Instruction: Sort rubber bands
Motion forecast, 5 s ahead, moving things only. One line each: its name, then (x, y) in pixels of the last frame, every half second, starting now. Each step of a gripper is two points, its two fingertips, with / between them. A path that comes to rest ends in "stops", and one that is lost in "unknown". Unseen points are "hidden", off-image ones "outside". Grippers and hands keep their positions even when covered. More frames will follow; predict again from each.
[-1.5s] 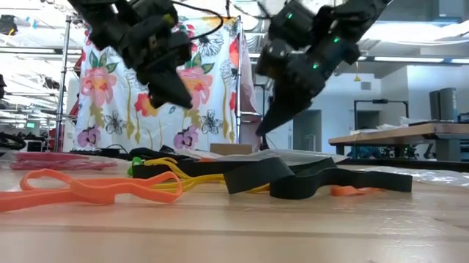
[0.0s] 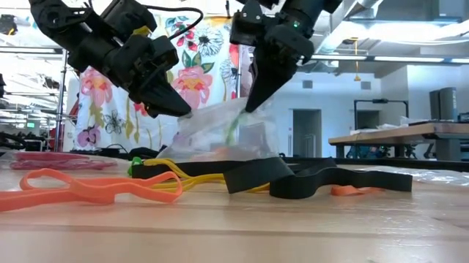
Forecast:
clear plastic zip bag: (222, 135) (214, 128) (211, 125) (211, 125) (207, 124) (205, 123) (209, 123) (210, 125) (211, 126) (210, 126) (208, 118)
green rubber band: (234, 127) (226, 122) (223, 120) (222, 119) (220, 118) (216, 115) hidden hidden hidden hidden hidden
robot's left gripper: (190, 116)/(189, 112) (200, 87)/(199, 81) (204, 88)/(203, 81) (200, 94)/(199, 86) (194, 99)/(193, 92) (193, 99)/(193, 98) (195, 106)/(195, 106) (200, 96)/(200, 96) (200, 97)/(200, 97) (198, 100)/(198, 100) (203, 94)/(203, 94)
robot's right gripper: (247, 110)/(247, 111) (244, 105)/(244, 105) (243, 105)/(243, 105) (241, 103)/(241, 103) (238, 102)/(238, 102) (229, 95)/(228, 96) (218, 79)/(222, 85) (201, 86)/(210, 90) (225, 105)/(234, 104) (223, 100)/(230, 98) (215, 93)/(216, 93)

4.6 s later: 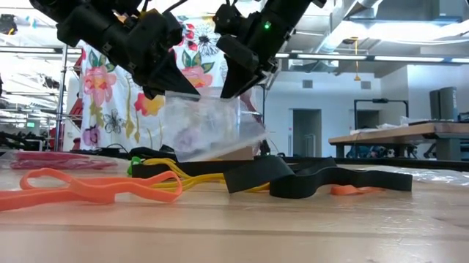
clear plastic zip bag: (210, 126) (207, 115) (211, 126) (225, 111) (231, 106) (234, 108) (236, 110) (238, 109) (239, 104) (233, 104) (234, 80)
robot's left gripper: (198, 100)/(198, 100) (206, 89)/(206, 89) (201, 96)/(202, 94) (194, 55)/(195, 50) (200, 47)/(201, 40) (220, 72)/(223, 67) (221, 80)/(223, 77) (220, 81)/(220, 81) (219, 81)/(219, 81) (211, 87)/(211, 87) (218, 62)/(218, 62)
robot's right gripper: (224, 100)/(229, 99) (215, 94)/(216, 94) (221, 99)/(222, 99) (239, 98)/(240, 98) (235, 74)/(236, 75) (234, 73)/(235, 73) (236, 74)/(236, 74) (234, 72)/(235, 73) (226, 59)/(236, 64) (237, 45)/(250, 51) (246, 58)/(259, 62)

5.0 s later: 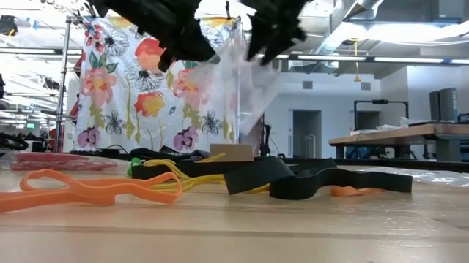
clear plastic zip bag: (234, 80) (224, 73) (226, 51) (227, 57) (229, 50) (237, 46) (240, 51) (221, 51) (230, 61) (243, 71) (251, 81)
robot's left gripper: (218, 62)/(218, 62) (214, 54)/(214, 54) (215, 43)/(215, 43) (212, 45)/(212, 45) (213, 34)/(213, 34) (225, 27)/(225, 27) (224, 32)/(224, 32) (225, 33)/(225, 33) (224, 38)/(226, 36) (226, 21)/(225, 22) (256, 26)/(250, 33)
robot's right gripper: (246, 58)/(259, 62) (221, 48)/(234, 59) (214, 23)/(224, 40) (221, 32)/(231, 47) (214, 12)/(224, 29) (214, 9)/(224, 25) (221, 26)/(228, 35) (234, 39)/(234, 39) (231, 37)/(231, 37) (255, 49)/(255, 49) (260, 63)/(260, 63)

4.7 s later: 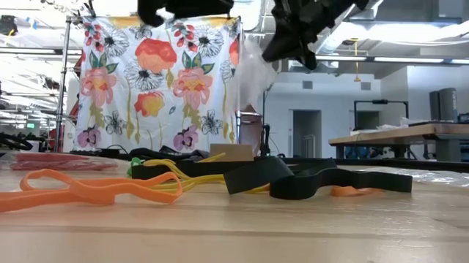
clear plastic zip bag: (249, 75) (252, 85) (256, 95) (258, 96) (253, 97) (262, 97) (262, 101) (267, 99) (272, 97) (275, 97) (271, 101)
robot's left gripper: (235, 6)/(233, 10) (261, 54)/(254, 63) (266, 39)/(258, 50) (259, 52)/(252, 61) (262, 50)/(257, 56) (265, 53)/(261, 59) (262, 57)/(258, 62) (262, 61)/(257, 66) (267, 51)/(261, 57) (276, 36)/(271, 44) (270, 48)/(265, 54)
robot's right gripper: (260, 61)/(260, 61) (262, 58)/(262, 58) (269, 61)/(269, 61) (269, 58)/(269, 58) (268, 63)/(268, 63) (271, 63)/(271, 63) (271, 66)/(271, 66) (275, 68)/(275, 68) (285, 61)/(285, 61) (288, 57)/(288, 57) (282, 59)/(282, 59)

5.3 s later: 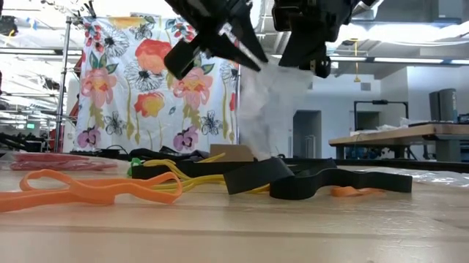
clear plastic zip bag: (269, 104) (279, 102) (285, 99) (270, 106) (269, 144) (293, 163) (293, 163) (293, 163) (224, 97) (227, 105) (230, 112)
robot's left gripper: (265, 64)/(260, 70) (262, 70)/(257, 76) (265, 66)/(263, 69) (260, 58)/(260, 58) (256, 59)/(256, 59) (212, 71)/(212, 71) (199, 45)/(199, 45) (195, 54)/(195, 54) (199, 41)/(199, 41) (221, 22)/(221, 22) (237, 58)/(237, 58)
robot's right gripper: (280, 68)/(280, 68) (286, 68)/(286, 68) (286, 54)/(286, 54) (275, 68)/(275, 68) (271, 73)/(276, 83) (310, 99)/(312, 102) (327, 136)/(331, 141) (294, 167)/(297, 170) (242, 64)/(242, 64) (241, 83)/(241, 83) (246, 91)/(246, 91)

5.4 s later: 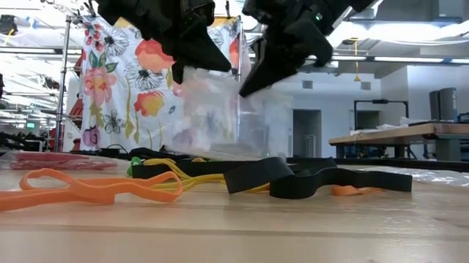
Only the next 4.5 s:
clear plastic zip bag: (233, 118) (224, 120) (214, 124) (209, 123) (206, 121) stops
robot's left gripper: (228, 70)/(228, 70) (224, 77)/(224, 77) (225, 74)/(225, 74) (216, 83)/(216, 83) (207, 96)/(207, 96) (205, 97)/(205, 96) (208, 97)/(211, 85) (217, 91)/(221, 80) (208, 100)/(211, 90) (207, 97)/(209, 89)
robot's right gripper: (240, 94)/(240, 94) (233, 89)/(233, 89) (226, 113)/(226, 113) (218, 100)/(218, 100) (217, 99)/(217, 99) (218, 99)/(218, 99) (218, 100)/(218, 100) (218, 99)/(218, 99) stops

